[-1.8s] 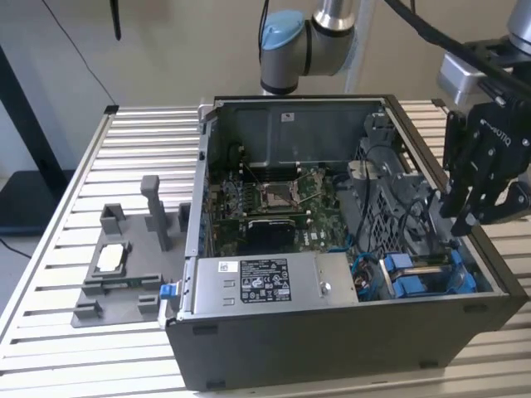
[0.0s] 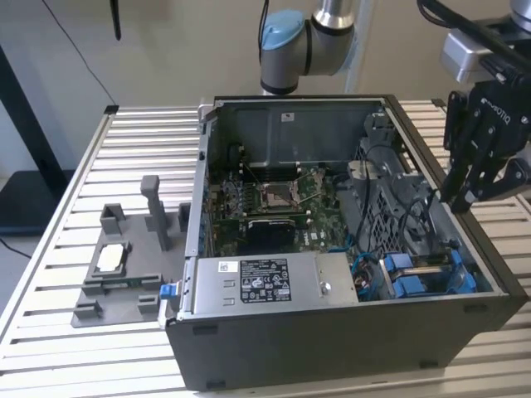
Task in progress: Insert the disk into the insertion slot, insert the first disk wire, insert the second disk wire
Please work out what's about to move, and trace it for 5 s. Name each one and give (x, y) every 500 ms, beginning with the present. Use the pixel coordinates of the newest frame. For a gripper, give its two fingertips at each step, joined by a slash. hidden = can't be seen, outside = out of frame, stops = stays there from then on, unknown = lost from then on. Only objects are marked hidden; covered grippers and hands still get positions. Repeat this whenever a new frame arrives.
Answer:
black two-finger gripper: (445, 200)/(457, 211) (444, 199)/(456, 208) (444, 198)/(454, 205) (444, 198)/(453, 204) (443, 198)/(452, 203) (442, 199)/(451, 204) (442, 198)/(450, 203) (441, 197)/(448, 202) (440, 197)/(446, 201) stops

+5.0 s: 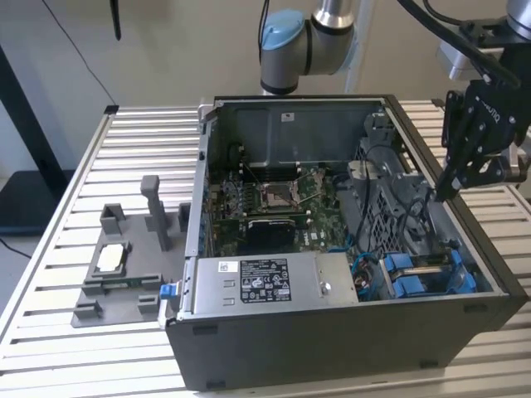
black two-finger gripper: (436, 197)/(443, 201) (432, 198)/(439, 202) (428, 199)/(435, 203) (424, 199)/(431, 203) (421, 198)/(427, 202) (418, 205)/(425, 209) (417, 213)/(423, 217) (415, 221)/(421, 226) (419, 226)/(426, 231) (422, 230)/(429, 235) (424, 234)/(430, 239)

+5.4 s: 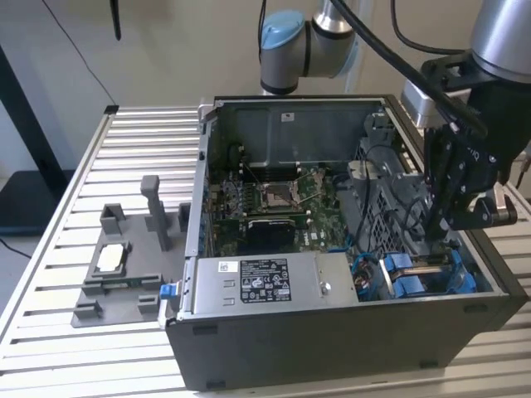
black two-finger gripper: (425, 236)/(431, 241) (424, 240)/(430, 245) (423, 243)/(430, 248) (424, 245)/(431, 250) (423, 248)/(430, 253) (423, 252)/(429, 256) stops

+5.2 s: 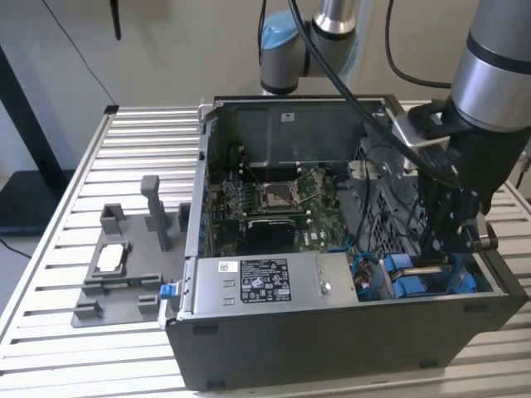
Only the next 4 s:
black two-finger gripper: (421, 255)/(427, 260) (420, 255)/(427, 261) (420, 256)/(427, 262) (420, 257)/(426, 263) (421, 251)/(428, 259) (424, 244)/(431, 253) (426, 237)/(433, 248) (428, 231)/(436, 242) (431, 225)/(440, 236)

